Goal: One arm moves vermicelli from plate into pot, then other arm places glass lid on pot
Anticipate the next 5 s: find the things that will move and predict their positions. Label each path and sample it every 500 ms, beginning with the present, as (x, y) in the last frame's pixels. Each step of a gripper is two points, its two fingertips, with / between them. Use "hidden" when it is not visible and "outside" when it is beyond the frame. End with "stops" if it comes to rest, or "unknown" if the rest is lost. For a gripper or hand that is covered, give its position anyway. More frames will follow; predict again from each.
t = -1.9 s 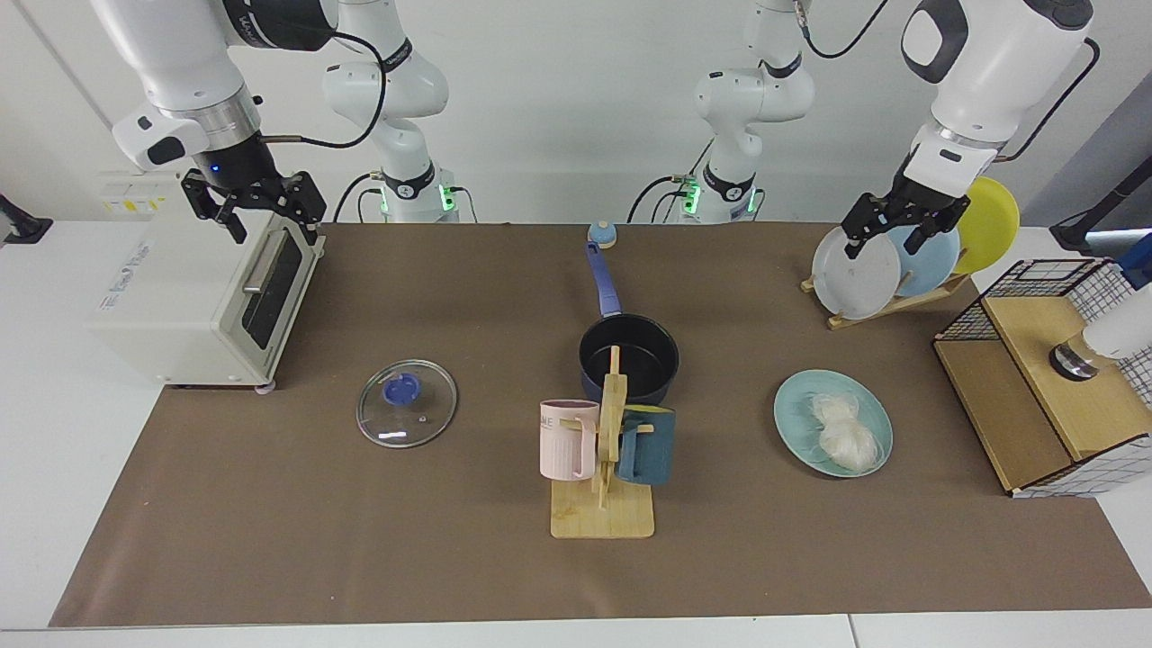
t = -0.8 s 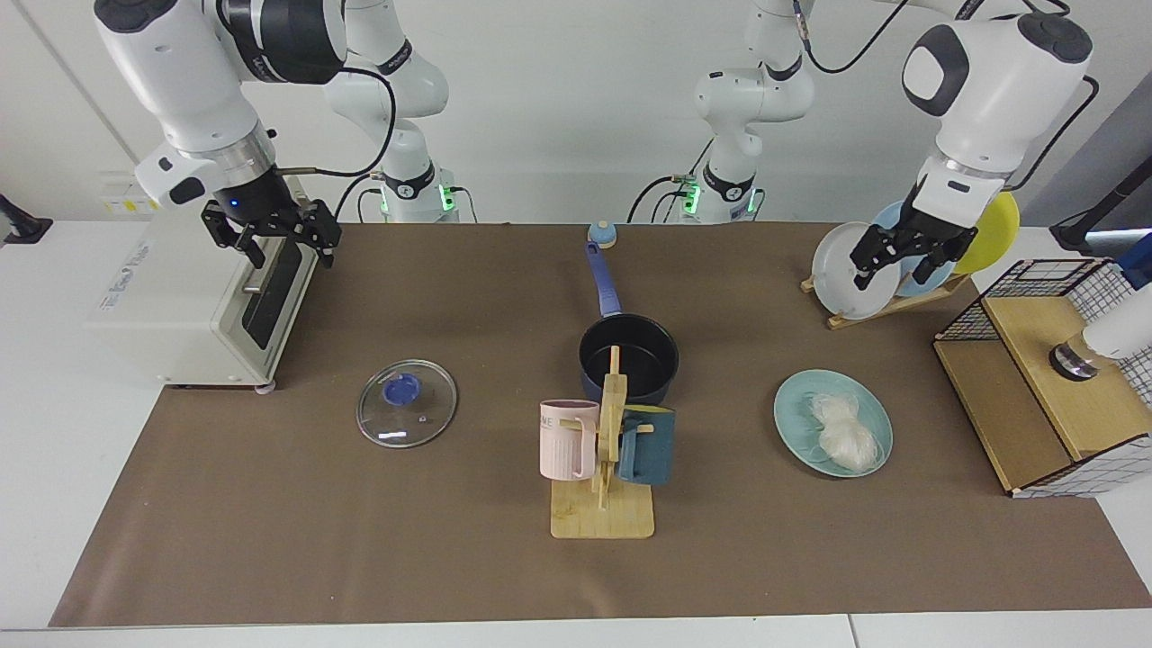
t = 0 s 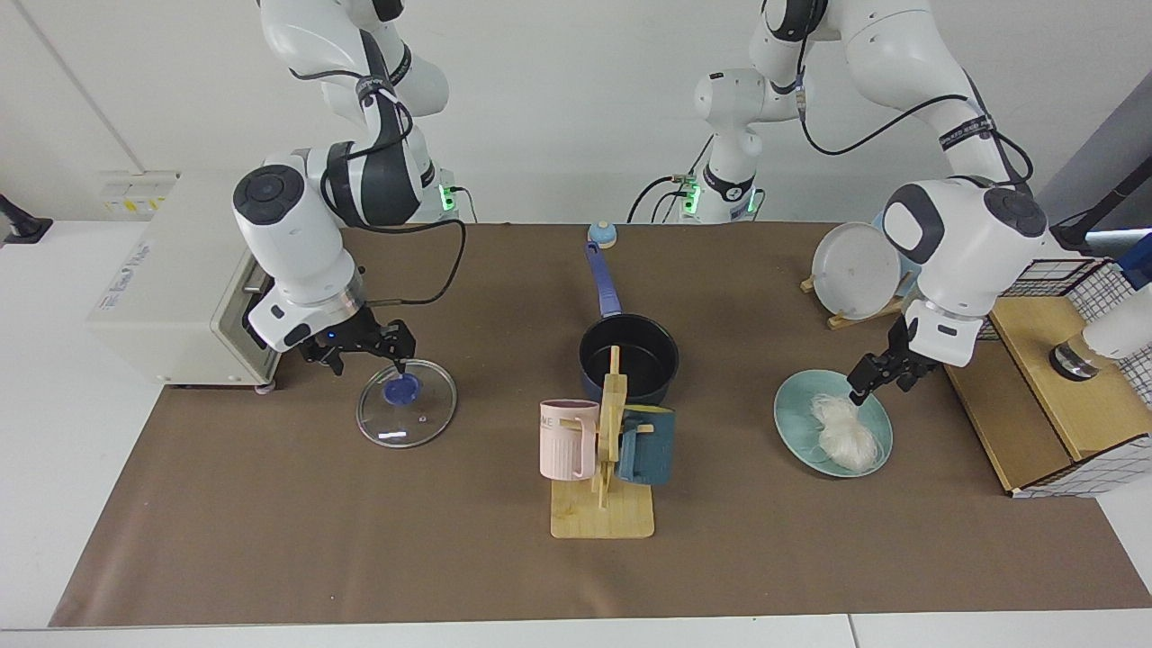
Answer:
white vermicelli bundle: (842, 432) (842, 432) (844, 433) (842, 394) (765, 347) (672, 335) (638, 346) (635, 360) stops
glass lid with blue knob: (407, 401) (407, 401) (406, 403) (405, 403) (404, 402) (402, 400) (399, 387) (390, 361) (397, 345) (443, 335) (517, 306)
robot's left gripper: (858, 399)/(901, 386) (820, 434)/(861, 420) (821, 437)/(848, 429) (846, 415)/(864, 407) (745, 335)/(765, 329) (648, 331)/(669, 327) (616, 336)/(636, 333) (615, 355)/(635, 352) (613, 364)/(645, 358) (665, 349)/(712, 337) (787, 297)/(837, 289)
robot's right gripper: (343, 370)/(400, 368) (361, 404)/(415, 402) (381, 408)/(433, 403) (386, 402)/(436, 397) (382, 402)/(432, 397) (393, 402)/(417, 400) (387, 392)/(413, 390) (380, 361)/(407, 359) (382, 348)/(409, 345) (423, 339)/(449, 336) (510, 305)/(536, 304)

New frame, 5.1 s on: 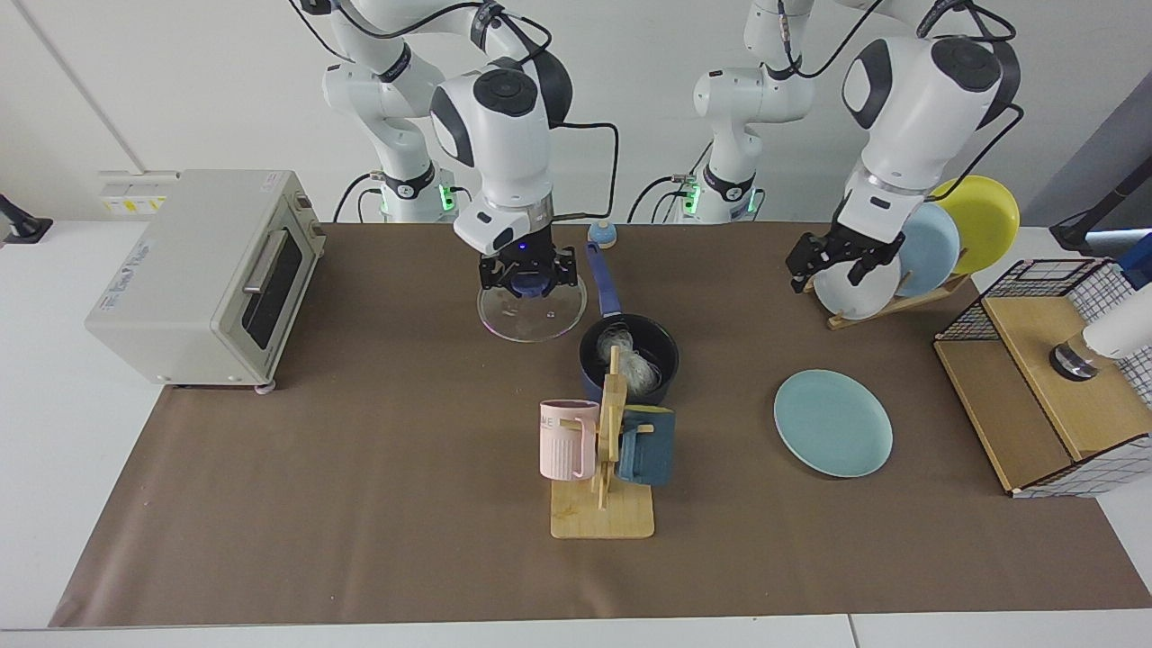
glass lid with blue knob: (531, 301) (587, 297) (619, 326) (626, 345) stops
robot's left gripper: (801, 288)/(852, 281) (833, 272)/(886, 269) stops
robot's right gripper: (520, 300)/(546, 300) (577, 297)/(601, 298) (609, 324)/(633, 326) (617, 342)/(641, 344) (620, 347)/(644, 348) (618, 353)/(641, 355) (621, 354)/(644, 357) (618, 353)/(641, 356) (605, 347)/(656, 353) (603, 323)/(659, 327) (533, 328)/(592, 332)

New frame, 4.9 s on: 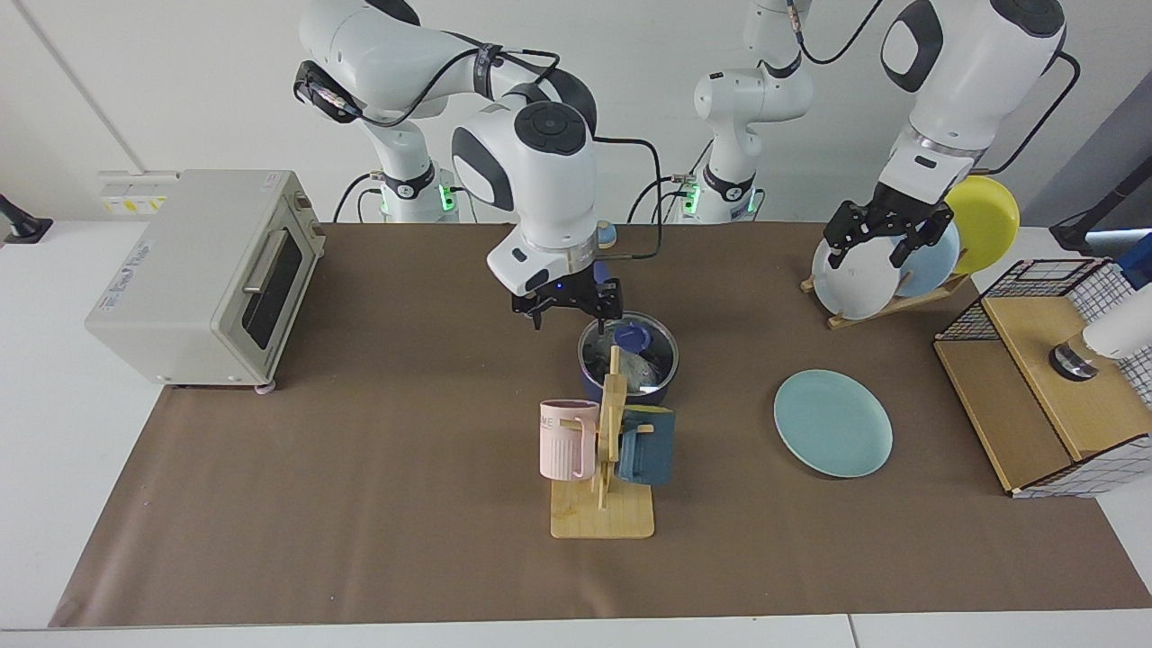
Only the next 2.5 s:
robot's right gripper: (543, 326)/(601, 331) (463, 345)/(524, 349) (330, 353)/(394, 356) (254, 334)/(322, 335) (226, 276)/(294, 275) (233, 229)/(299, 228)

